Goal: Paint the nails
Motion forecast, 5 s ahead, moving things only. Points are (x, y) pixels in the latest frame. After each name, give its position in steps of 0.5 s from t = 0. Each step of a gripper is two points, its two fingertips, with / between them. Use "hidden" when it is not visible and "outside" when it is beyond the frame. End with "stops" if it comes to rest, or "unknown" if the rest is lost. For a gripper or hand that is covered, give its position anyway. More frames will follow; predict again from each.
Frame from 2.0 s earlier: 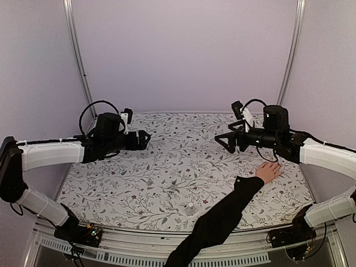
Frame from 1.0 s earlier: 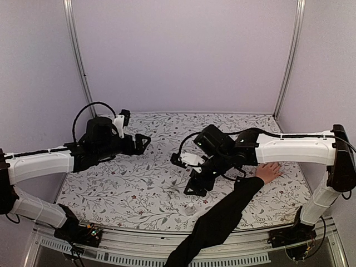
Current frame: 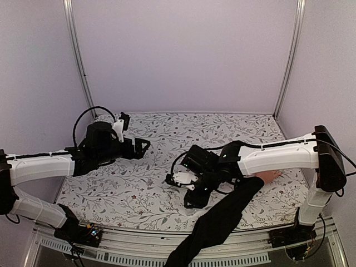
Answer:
clear nail polish bottle with white cap: (190, 209) (190, 209) (191, 209) (191, 193) (191, 176) (190, 174) (189, 171) (189, 170) (188, 169) (188, 169) (181, 154)
robot's left gripper: (132, 142)/(150, 144) (132, 143)/(150, 145) (132, 144)/(149, 147) (138, 148)/(151, 156) (166, 167)/(173, 188) (183, 172)/(188, 187) (184, 172)/(188, 180) (183, 169)/(188, 177) (183, 167)/(188, 175) (184, 169)/(187, 174) (183, 158)/(186, 163)
robot's right gripper: (186, 207)/(190, 198) (188, 208)/(191, 200) (190, 207)/(192, 204) (189, 189)/(190, 187) (188, 174)/(190, 171) (188, 173)/(189, 171) (187, 170)/(189, 168) (186, 168)/(188, 165) (186, 167)/(188, 165) (186, 167)/(187, 165) (183, 152)/(190, 144)

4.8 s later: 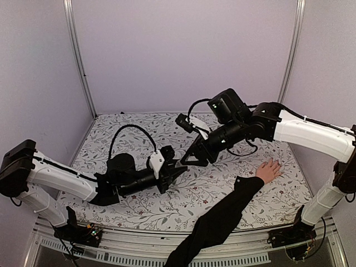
clear nail polish bottle with white cap: (184, 163) (177, 140) (181, 139) (182, 139) (182, 142) (184, 148) (181, 140) (180, 131) (181, 130) (182, 131) (183, 136)
robot's left gripper: (183, 163)/(186, 168) (177, 144)/(181, 148) (182, 141)/(186, 144) (183, 141)/(186, 144) (185, 146)/(186, 150) (189, 155)/(188, 160) (183, 137)/(184, 142) (182, 136)/(185, 139) (182, 133)/(186, 136) (183, 135)/(186, 139) (188, 145)/(189, 150)
robot's right gripper: (182, 162)/(187, 154) (180, 132)/(187, 125) (178, 133)/(183, 130) (179, 132)/(181, 131) (178, 136)/(179, 134) (181, 145)/(180, 142) (180, 138)/(182, 128) (181, 125)/(186, 121) (180, 127)/(183, 125) (181, 129)/(183, 128) (185, 139)/(186, 137)

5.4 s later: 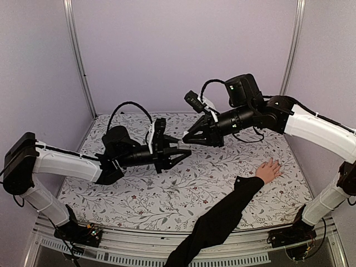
clear nail polish bottle with white cap: (184, 141) (183, 141) (183, 142) (184, 142) (184, 142) (182, 137) (179, 130) (179, 130) (181, 135) (183, 145) (185, 149)
robot's left gripper: (190, 146)/(191, 154) (192, 146)/(193, 152) (192, 147)/(193, 154) (192, 148)/(193, 154) (190, 148)/(191, 153) (187, 142)/(189, 147) (183, 134)/(186, 137) (183, 134)/(187, 138) (185, 138)/(188, 142) (192, 151)/(191, 157) (193, 153)/(192, 159)
robot's right gripper: (184, 140)/(185, 138) (182, 139)/(183, 137) (183, 140)/(184, 138) (184, 141)/(185, 138) (185, 140)/(186, 138) (180, 136)/(186, 126) (177, 123)/(183, 118) (175, 124)/(180, 121) (176, 127)/(177, 125) (179, 141)/(179, 137) (179, 145)/(177, 135)

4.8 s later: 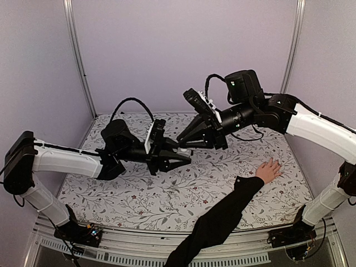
clear nail polish bottle with white cap: (184, 150) (184, 140) (185, 128) (186, 126) (187, 128) (186, 132) (186, 141) (185, 145) (185, 131) (185, 128) (183, 131)
robot's left gripper: (192, 156)/(191, 161) (193, 144)/(194, 149) (189, 131)/(192, 134) (190, 130)/(193, 133) (190, 131)/(194, 134) (193, 138)/(194, 142) (194, 153)/(192, 159) (194, 148)/(193, 154) (190, 134)/(192, 138) (190, 131)/(192, 135) (189, 135)/(191, 139)
robot's right gripper: (179, 144)/(178, 141) (179, 138)/(180, 124) (182, 118)/(191, 111) (181, 121)/(187, 118) (182, 120)/(185, 119) (181, 126)/(182, 123) (181, 140)/(180, 136) (182, 139)/(182, 127) (181, 123)/(188, 114) (179, 121)/(183, 118) (178, 122)/(180, 120)

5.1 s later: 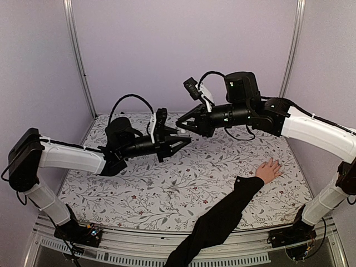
clear nail polish bottle with white cap: (183, 131) (182, 143) (181, 143) (180, 131) (180, 122) (180, 124) (180, 126) (181, 130) (183, 143) (182, 142) (180, 125)
robot's left gripper: (190, 136)/(191, 141) (191, 150)/(189, 155) (191, 152)/(189, 157) (188, 134)/(188, 139) (185, 125)/(188, 128) (184, 122)/(187, 125) (184, 125)/(187, 128) (190, 137)/(190, 142) (192, 152)/(189, 158) (192, 150)/(190, 156) (187, 127)/(188, 132)
robot's right gripper: (178, 123)/(180, 121) (177, 135)/(177, 132) (176, 138)/(176, 133) (180, 125)/(184, 114) (177, 109)/(185, 104) (178, 112)/(182, 110) (177, 115)/(179, 114) (178, 126)/(179, 124) (180, 140)/(179, 136) (181, 143)/(178, 132) (177, 131)/(182, 115)

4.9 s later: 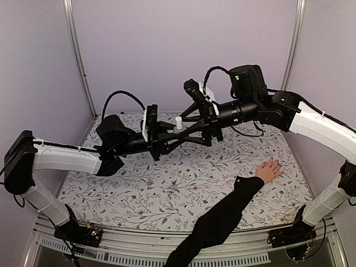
clear nail polish bottle with white cap: (180, 127) (180, 119) (180, 117) (180, 117) (181, 117) (184, 125) (184, 140) (183, 141) (181, 122) (181, 115) (183, 115)
robot's left gripper: (188, 131)/(188, 136) (184, 122)/(188, 126) (183, 121)/(187, 124) (183, 120)/(187, 124) (185, 121)/(188, 125) (192, 130)/(193, 135) (193, 149)/(190, 155) (193, 150)/(190, 156) (187, 124)/(189, 129) (186, 119)/(189, 122) (187, 118)/(191, 122)
robot's right gripper: (178, 137)/(180, 119) (180, 110)/(189, 102) (178, 112)/(185, 108) (178, 113)/(182, 110) (179, 113)/(181, 111) (182, 120)/(183, 117) (183, 136)/(182, 132) (185, 141)/(181, 129) (182, 125)/(187, 111) (179, 105)/(190, 99) (179, 110)/(186, 106)

